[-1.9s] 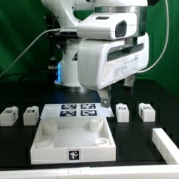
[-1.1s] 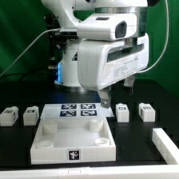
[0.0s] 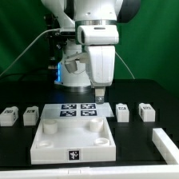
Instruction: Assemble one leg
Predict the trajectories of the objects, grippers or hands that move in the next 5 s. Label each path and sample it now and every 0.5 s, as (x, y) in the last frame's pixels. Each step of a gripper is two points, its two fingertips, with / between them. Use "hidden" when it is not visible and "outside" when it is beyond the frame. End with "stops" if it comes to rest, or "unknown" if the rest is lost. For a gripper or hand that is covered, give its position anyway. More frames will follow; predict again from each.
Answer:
white square tabletop: (74, 140) (74, 140) (74, 140) (73, 141) (71, 143) (69, 143) (85, 147) (116, 151) (125, 152) stops
gripper: (99, 103)/(95, 96) (92, 108)/(88, 103) (71, 126)/(71, 117) (72, 128)/(73, 122) (72, 125)/(72, 124) (72, 125)/(72, 124) (80, 128)/(80, 127) (112, 133)/(112, 132) (116, 133)/(116, 132) (117, 136)/(114, 129) (118, 139)/(114, 128)

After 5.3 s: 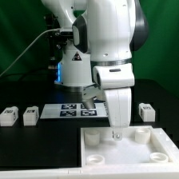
gripper: (118, 139)/(113, 128) (117, 129)/(115, 119) (136, 117)/(146, 108) (144, 115)/(166, 108) (144, 110)/(168, 105) (142, 107)/(167, 102) (140, 112)/(163, 108) (138, 113)/(162, 110) (137, 114)/(161, 112) (140, 113)/(163, 111) (146, 113)/(156, 112)

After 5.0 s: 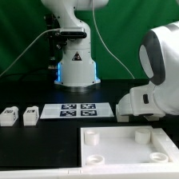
white table leg: (150, 112) (150, 112) (153, 105) (154, 87) (151, 75) (153, 72) (159, 71) (166, 81) (167, 101) (166, 118) (164, 127)
gripper: (146, 113)/(156, 112) (146, 113)/(156, 112) (147, 112)/(157, 111) (149, 85)/(161, 84) (145, 72)/(158, 71) (146, 75)/(159, 73) (152, 67)/(167, 65) (158, 70)/(174, 68) (159, 101)/(174, 98) (159, 112)/(175, 109) (156, 125)/(173, 121)

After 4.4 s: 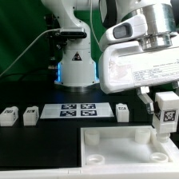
white table leg: (166, 116) (164, 125) (163, 135) (162, 138) (162, 138) (162, 138) (162, 138) (162, 138) (164, 139) stops
gripper: (159, 112)/(175, 109) (157, 121)/(173, 118) (155, 133)/(171, 129) (154, 135)/(170, 132) (153, 134)/(169, 131) (143, 135)/(177, 129) (143, 135)/(177, 129) (146, 126)/outside (143, 112)/outside (144, 114)/outside (143, 125)/outside

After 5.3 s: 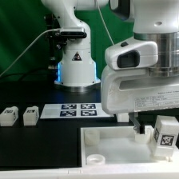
white table leg: (165, 139) (163, 139) (161, 139) (161, 139) (162, 139) (164, 139) (164, 139) (164, 139) (161, 138) stops
gripper: (145, 133)/outside (149, 133)/outside (154, 132)/(172, 132) (155, 130)/(170, 135) (163, 129)/(169, 136) (162, 126)/(174, 139) (148, 129)/outside (143, 133)/outside (152, 132)/(172, 134) (157, 132)/(171, 136) (164, 133)/(170, 139)

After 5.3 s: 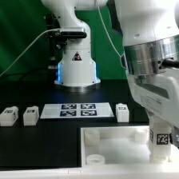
gripper: (161, 131)/(175, 142) (153, 133)/outside (144, 137)/outside (155, 136)/outside (154, 136)/(169, 139) (158, 136)/(167, 141) (149, 136)/(177, 141) (143, 139)/outside (149, 139)/outside (153, 138)/(171, 138) (153, 138)/(165, 142)

